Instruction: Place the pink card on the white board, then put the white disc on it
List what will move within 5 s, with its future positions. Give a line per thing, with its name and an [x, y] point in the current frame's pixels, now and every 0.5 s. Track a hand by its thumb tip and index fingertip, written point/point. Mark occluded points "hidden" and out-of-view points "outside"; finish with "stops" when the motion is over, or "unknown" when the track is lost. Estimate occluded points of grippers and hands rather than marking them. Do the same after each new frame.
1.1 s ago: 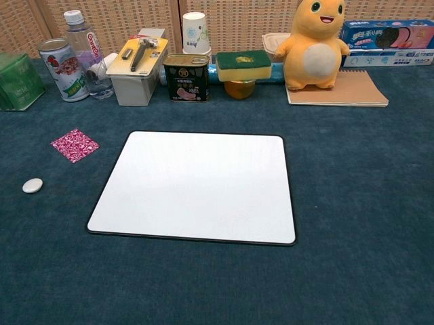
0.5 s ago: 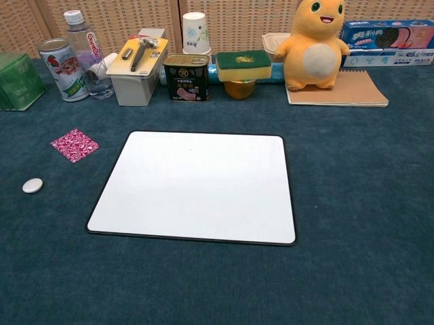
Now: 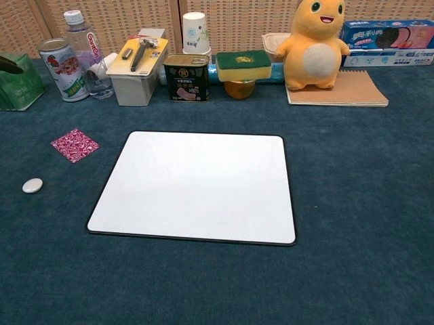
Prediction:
pink patterned card: [75, 146] [75, 146] [75, 146] [75, 146] [74, 146] [73, 143] [86, 132] [136, 132] [192, 164] [192, 169] [192, 169]
robot hand: [0, 132]/[22, 71] [44, 150]/[83, 91] [54, 160]/[90, 111] [65, 159]/[89, 130] [67, 160]/[86, 134] [66, 157]/[82, 133] [76, 143]/[91, 122] [125, 144]/[142, 121] [183, 178]/[203, 141] [149, 163]/[186, 100] [74, 170]/[113, 111]

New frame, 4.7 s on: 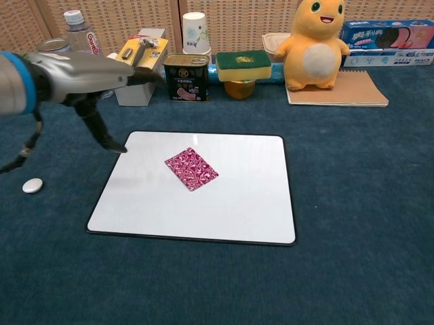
white disc: [33, 186] [33, 186] [33, 186] [33, 186] [32, 185] [42, 176] [99, 159] [162, 151] [182, 161] stops
robot hand: [125, 150]/[163, 84] [40, 183]/[79, 129] [34, 193]/[59, 158] [33, 197]/[51, 169] [32, 198]/[43, 177] [42, 187]/[51, 169] [100, 170]/[107, 152] [162, 162]/[169, 145] [181, 173]/[192, 149] [161, 161]/[188, 109] outside

